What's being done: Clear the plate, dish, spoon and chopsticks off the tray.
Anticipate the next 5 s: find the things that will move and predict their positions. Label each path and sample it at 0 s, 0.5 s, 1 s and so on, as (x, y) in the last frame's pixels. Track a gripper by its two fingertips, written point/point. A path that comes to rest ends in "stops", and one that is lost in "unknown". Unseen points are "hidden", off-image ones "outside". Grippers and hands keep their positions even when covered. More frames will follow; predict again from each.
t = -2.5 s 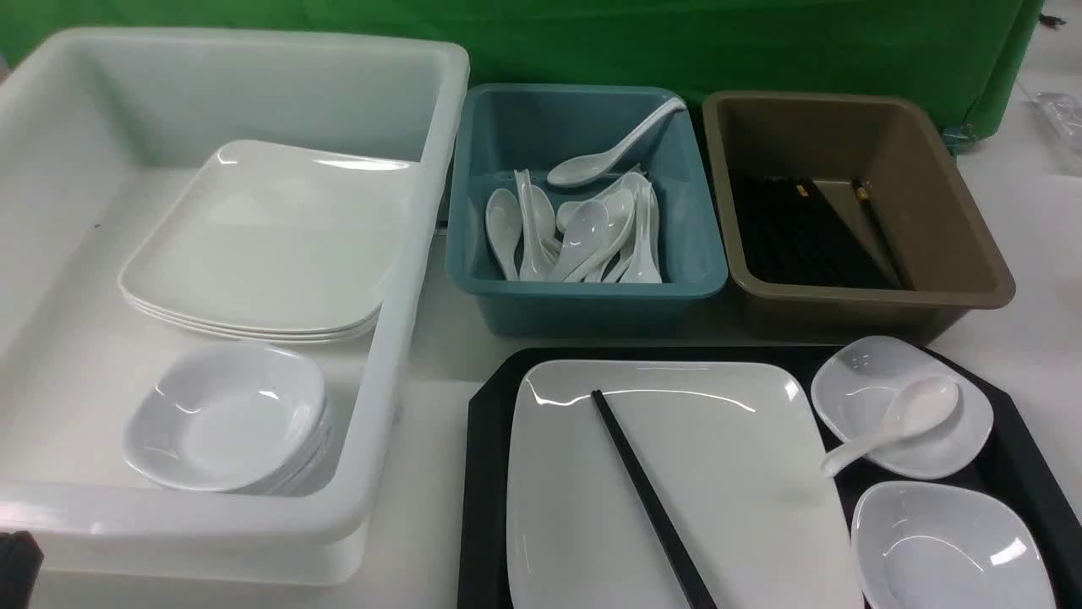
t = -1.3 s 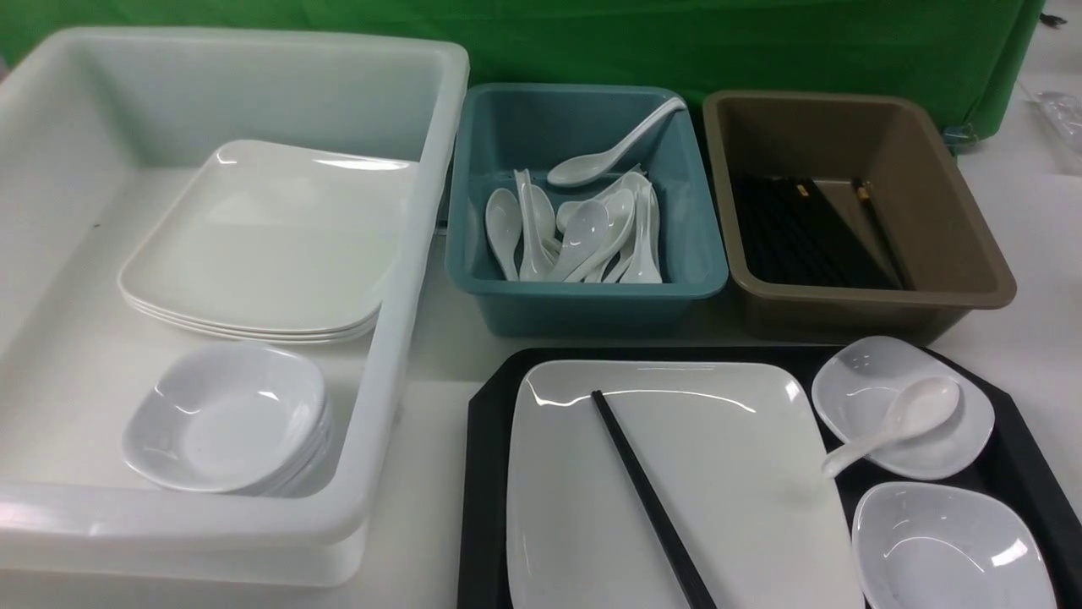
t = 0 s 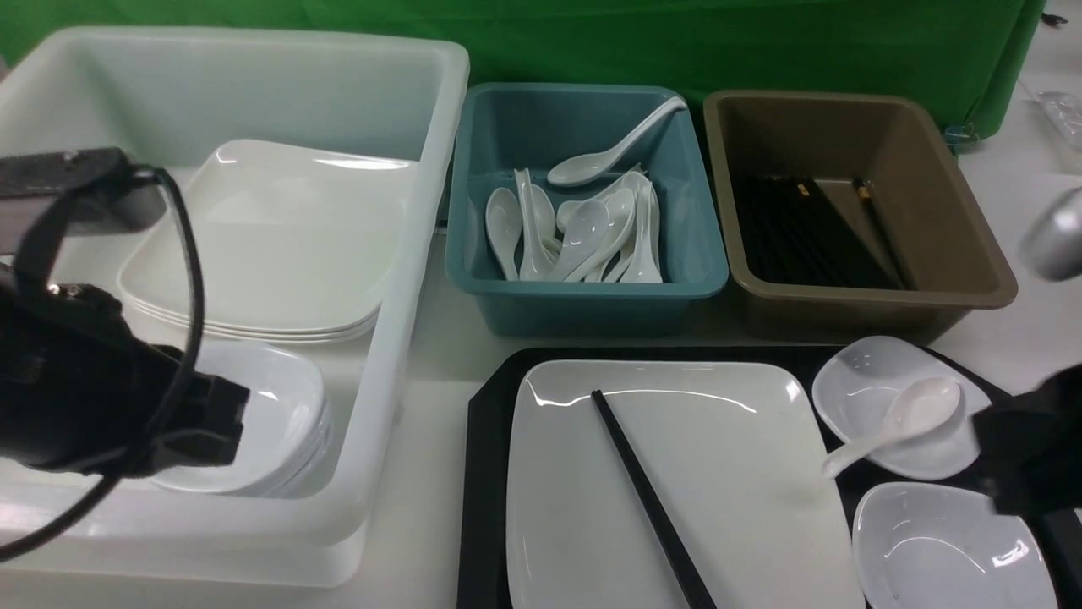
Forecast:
black chopsticks: (654, 502) (654, 502) (654, 502) (646, 509) (769, 228) (823, 153) (828, 232) stops
white soup spoon: (898, 423) (898, 423) (898, 423) (898, 423) (898, 423) (898, 423) (898, 423) (898, 423) (898, 423) (898, 423) (933, 382)
robot's left gripper: (204, 420)/(204, 420) (226, 436)/(226, 436) (225, 439)/(225, 439) (223, 443)/(223, 443) (226, 439)/(227, 439) (305, 425)/(306, 426) (511, 464)/(512, 465) (807, 388)/(812, 392) (851, 395)/(904, 450) (840, 433)/(877, 470) (862, 409)/(872, 419)
robot's right gripper: (995, 374)/(1004, 371) (676, 498)/(742, 460) (614, 546)/(679, 512) (623, 543)/(656, 526) (685, 339)/(704, 332) (835, 92)/(852, 92) (858, 139)/(908, 135) outside outside outside outside

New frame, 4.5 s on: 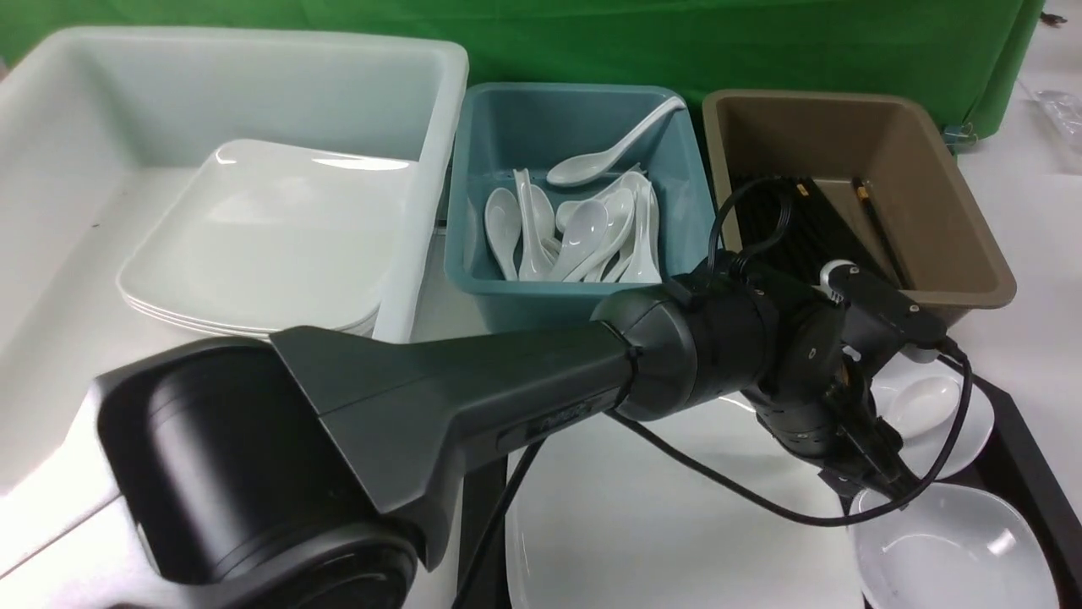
white soup spoon: (898, 423) (933, 382) (671, 144) (598, 199) (566, 220) (566, 220) (566, 220) (566, 220) (566, 220) (566, 220) hidden
small white dish: (952, 553) (952, 553) (952, 553) (952, 553) (952, 553) (952, 553) (981, 553) (842, 340) (328, 205) (243, 359) (227, 411)
robot's left gripper: (840, 433)/(877, 470) (862, 409)/(872, 419) (627, 190)/(637, 193) (529, 195)/(574, 209) (478, 120)/(483, 122) (363, 82)/(364, 83) (225, 112)/(227, 112) (62, 187)/(64, 187) outside outside outside
robot's right gripper: outside outside outside outside (925, 580)/(989, 541) outside/(904, 580) (885, 582)/(901, 567) (852, 275)/(861, 271) (274, 180)/(282, 172) (179, 349)/(187, 340) (146, 344)/(222, 274)

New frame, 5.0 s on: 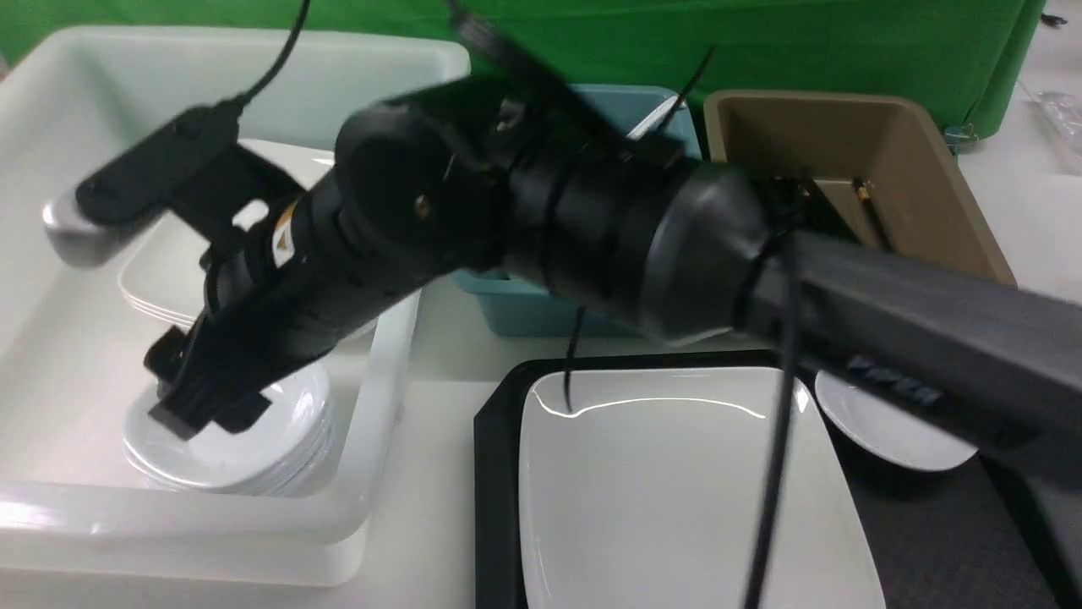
small white dish: (904, 401) (904, 401) (904, 401) (904, 401) (902, 363) (600, 214) (265, 284) (240, 351) (220, 404) stops
large white square plate: (695, 501) (695, 501) (695, 501) (695, 501) (715, 492) stops
robot's left gripper: outside (123, 281)/(125, 281) (138, 290)/(140, 290) (138, 288)/(140, 288) (139, 287)/(141, 287) (49, 284)/(52, 284) outside outside (186, 277)/(188, 277) (511, 414)/(511, 414) (527, 416)/(528, 417)
robot's right gripper: (146, 344)/(222, 274) (900, 266)/(909, 260) (882, 438)/(943, 398) (850, 451)/(898, 415) (883, 364)/(889, 359) (535, 124)/(543, 117) (191, 277)/(199, 269) (153, 362)/(217, 298) (719, 120)/(721, 119) (892, 537)/(933, 536) (833, 557)/(889, 562)

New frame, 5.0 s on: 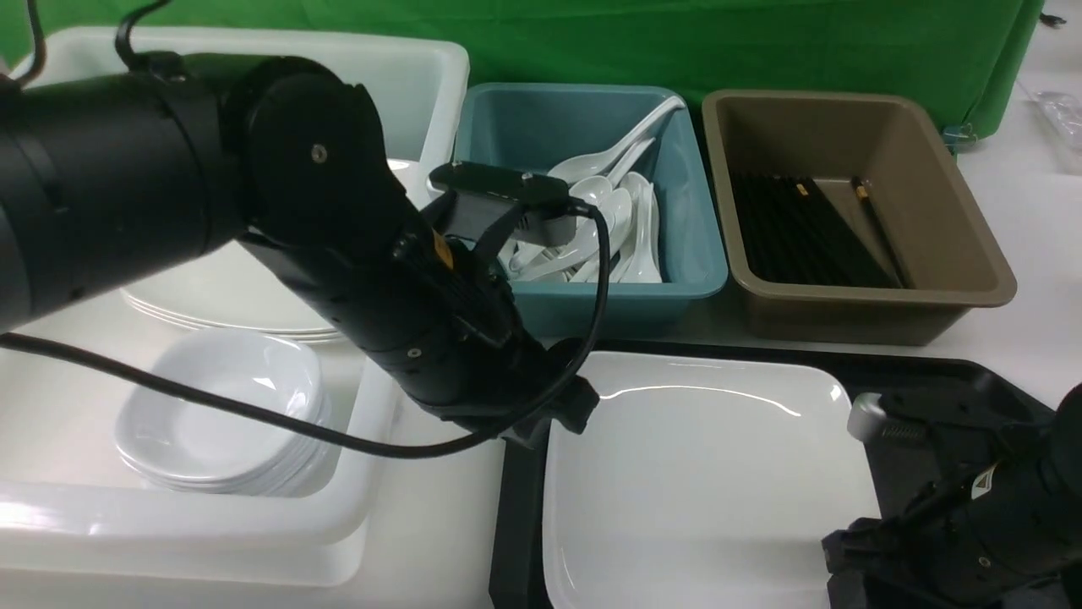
large white square plate: (715, 492) (749, 492) (808, 496) (840, 507) (845, 515) (847, 516) (874, 520) (801, 457) (701, 376) (620, 252) (421, 162)
robot's left gripper: (527, 416)/(528, 417) (529, 404)/(530, 404) (524, 371)/(526, 371) (599, 387)/(600, 388) (654, 387)/(704, 417) (669, 404)/(730, 438) (720, 440)/(739, 451) (690, 308)/(693, 310) (639, 203)/(641, 204) (549, 93)/(552, 94) outside
robot's right gripper: (833, 557)/(889, 562) (893, 536)/(915, 538) (981, 528)/(1001, 529) (1017, 551)/(1062, 553) (1049, 509)/outside outside outside outside outside outside outside

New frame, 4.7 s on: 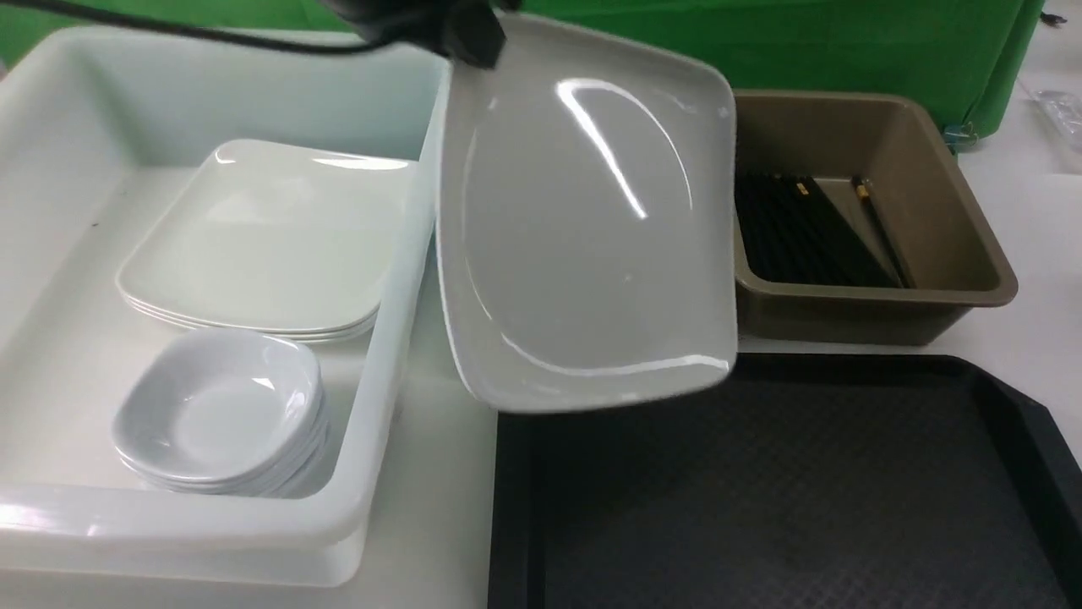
large white square plate: (587, 213) (310, 128) (173, 104) (246, 172) (275, 208) (274, 222) stops
robot's left gripper: (475, 37)/(478, 38) outside (1, 85)/(3, 82) (118, 179)/(120, 177) (87, 256)/(142, 234) (160, 86)/(164, 86) (176, 194)/(176, 194) (54, 472)/(55, 473) (40, 463)/(42, 464) outside (8, 547)/(11, 547)

